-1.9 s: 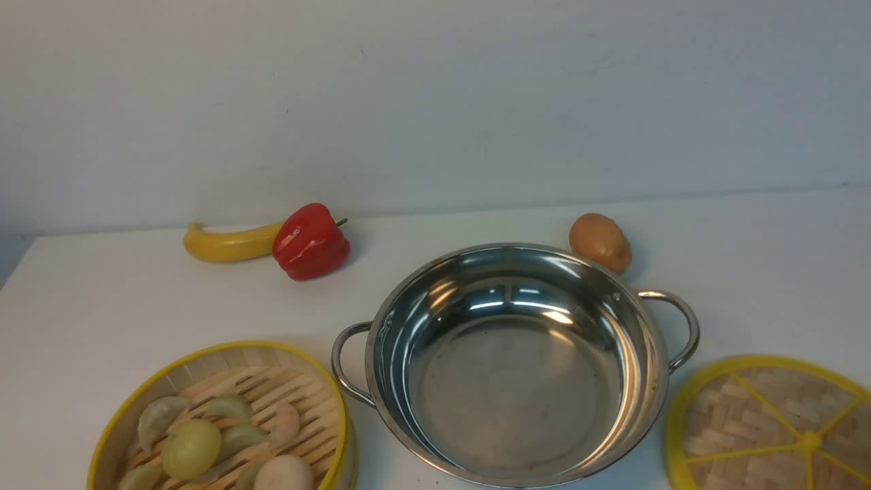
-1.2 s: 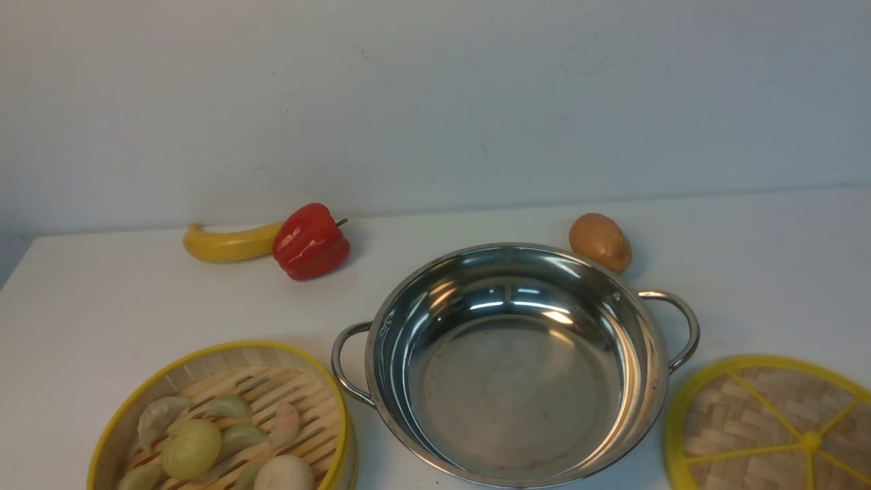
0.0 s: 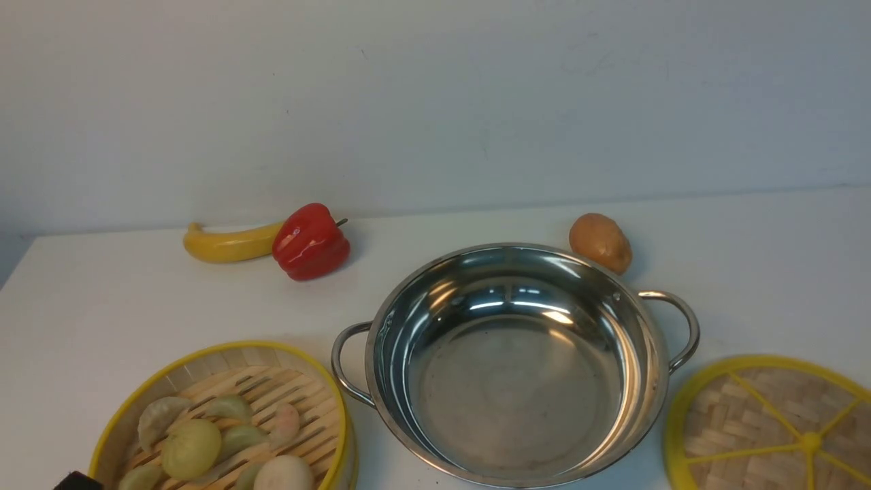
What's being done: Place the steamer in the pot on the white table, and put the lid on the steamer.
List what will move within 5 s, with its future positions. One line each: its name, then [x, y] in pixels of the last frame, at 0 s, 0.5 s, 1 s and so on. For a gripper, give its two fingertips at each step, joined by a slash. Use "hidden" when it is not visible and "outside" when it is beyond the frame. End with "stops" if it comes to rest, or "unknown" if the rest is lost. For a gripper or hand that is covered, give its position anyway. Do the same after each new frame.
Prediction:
bamboo steamer basket with dumplings: [222, 448] [222, 448] [222, 448] [222, 448] [222, 448] [222, 448] [222, 448] [215, 449] [183, 454] [150, 443] [157, 366]
robot's left gripper: outside/[86, 481] outside outside [11, 445]/[53, 440] [71, 439]/[105, 432] [96, 449]/[126, 443] [97, 458]/[127, 452] [104, 464]/[124, 460] [79, 471]/[85, 469] [33, 484]/[39, 482] outside

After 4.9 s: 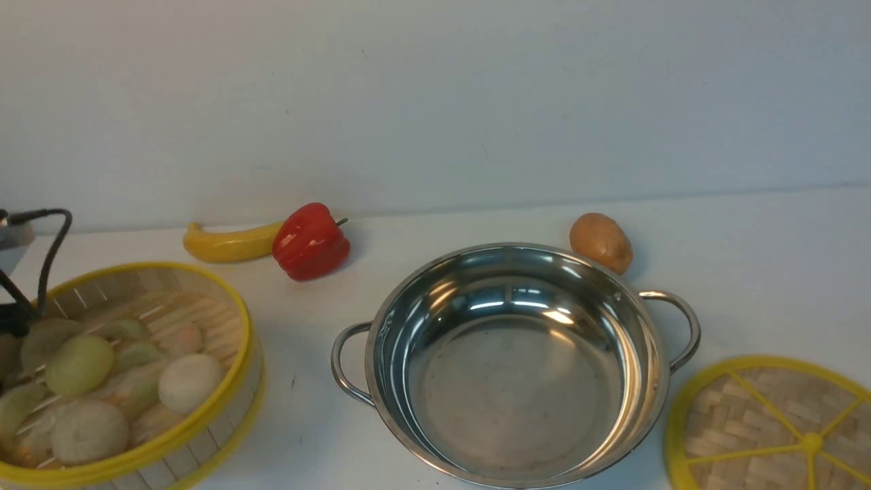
bamboo steamer basket with dumplings: [118, 382] [310, 300] [488, 282] [520, 293] [531, 318] [519, 342] [514, 353] [511, 361] stops
robot's left gripper: outside [167, 254]/[174, 253] [407, 241]/[413, 242] [421, 253]/[427, 253] [440, 275]/[446, 276] [425, 291]/[431, 292] [421, 295]/[426, 296] [421, 311]/[427, 312] [421, 319]/[427, 320] [423, 315]/[430, 317] [416, 311]/[446, 319]

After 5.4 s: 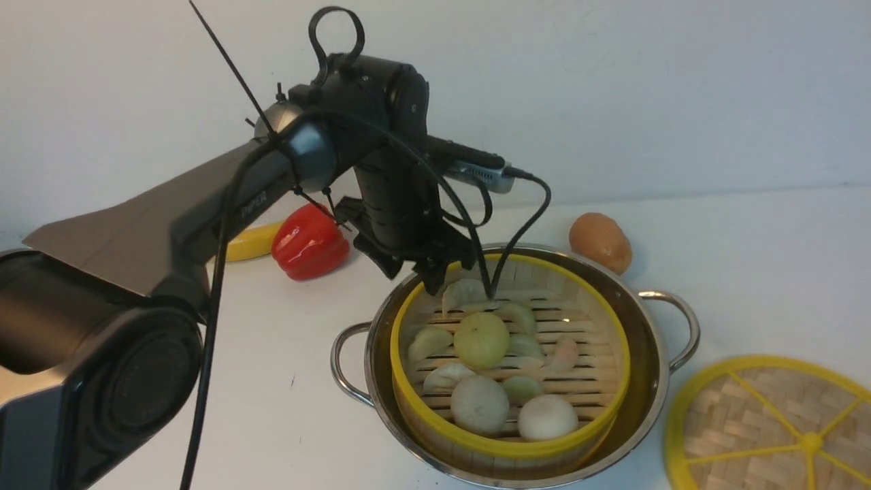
woven lid with yellow rim: [803, 453] [803, 453] [803, 453] [803, 453] [803, 453] [803, 453] [803, 453] [809, 461] [843, 432] [772, 361] [593, 302]
robot's left gripper: [411, 277]/[448, 288] [335, 71]/[367, 80] outside outside outside outside stops
robot's right gripper: outside outside outside outside [832, 412]/[863, 408] [808, 427]/[837, 424] [800, 443]/[829, 441] [799, 444]/[817, 443] [856, 450]/outside [865, 313]/outside [600, 263]/[615, 259]

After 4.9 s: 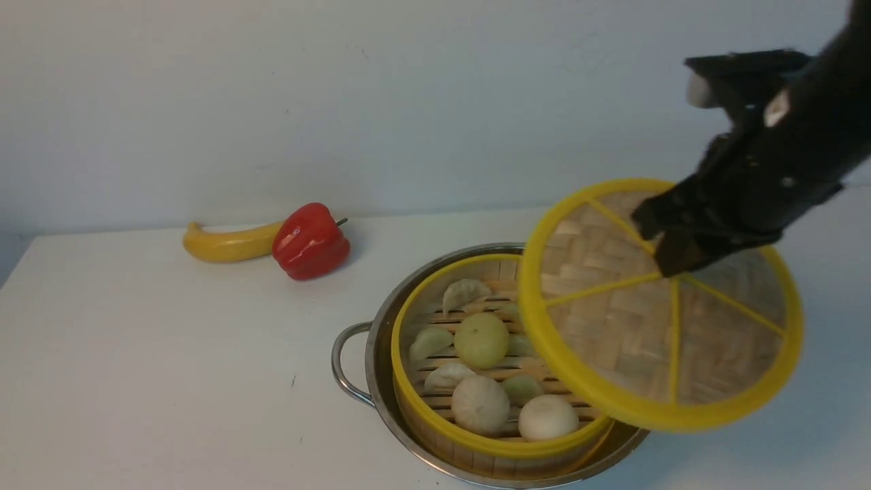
woven lid with yellow rim: [661, 304] [565, 313] [527, 327] [516, 340] [515, 348] [514, 350] [514, 350] [506, 329] [503, 317] [502, 312] [510, 333]
robot's right gripper: [667, 267]/[683, 263] [537, 295]/[552, 291] [515, 289]/[530, 285] [512, 308]/[526, 305] [506, 316]/[519, 312] [505, 317]/[518, 313] [505, 317]/[518, 313] [500, 298]/[513, 294] [493, 295]/[506, 291] [493, 276]/[507, 273] [517, 311]/[531, 307]

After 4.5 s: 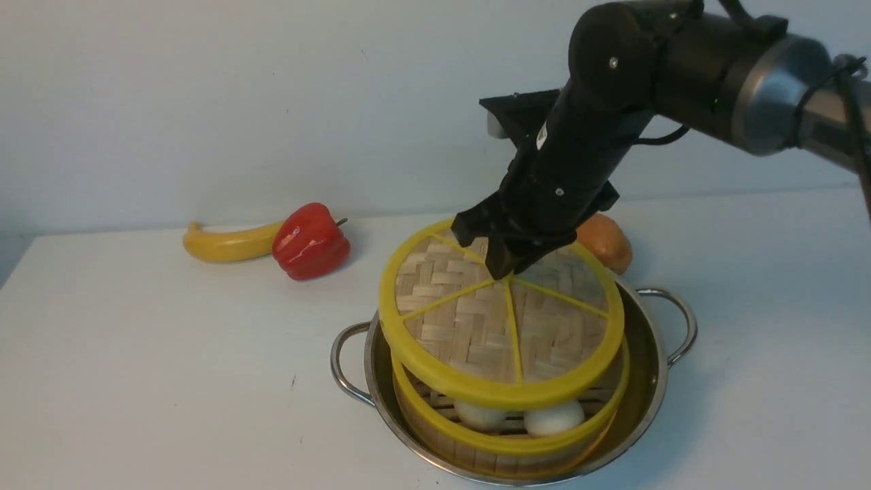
woven lid with yellow rim: [502, 312] [511, 335] [516, 348] stops
robot's right gripper: [493, 274]/[507, 270] [517, 311]/[531, 307] [509, 314]/[522, 310] [509, 314]/[522, 309] [505, 311]/[518, 306] [499, 307]/[512, 302] [500, 310]/[512, 304] stops

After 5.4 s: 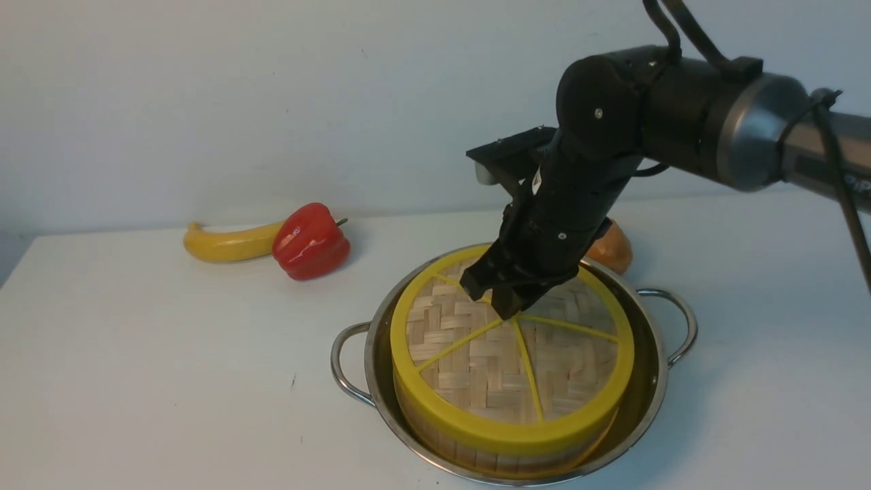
robot's right gripper: [503, 313]/[515, 307] [491, 296]/[519, 281] [521, 55]/[553, 39] outside [868, 209]/[868, 209] [868, 221]/outside outside outside outside outside outside

